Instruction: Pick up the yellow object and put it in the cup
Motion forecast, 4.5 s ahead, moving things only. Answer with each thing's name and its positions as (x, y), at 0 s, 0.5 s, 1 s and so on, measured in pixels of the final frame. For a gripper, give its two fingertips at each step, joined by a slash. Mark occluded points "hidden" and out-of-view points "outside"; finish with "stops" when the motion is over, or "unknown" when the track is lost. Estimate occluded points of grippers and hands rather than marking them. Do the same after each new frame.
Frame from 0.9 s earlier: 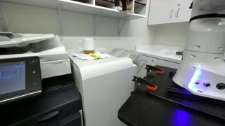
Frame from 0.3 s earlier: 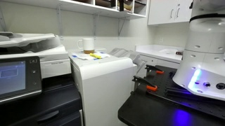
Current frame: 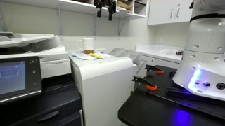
yellow highlighter: (95, 56) (95, 56) (95, 56) (95, 56) (94, 55) (92, 43) (91, 34) (89, 30) (92, 31) (89, 37)
gripper: (109, 21)/(99, 18) (99, 41)/(88, 40) (97, 50)/(87, 51) (96, 55)/(90, 56) (94, 55)/(91, 56) (92, 43)/(89, 43) (92, 31)/(90, 32) (92, 26)/(89, 26) (94, 27)/(92, 27) (92, 33)/(89, 33)

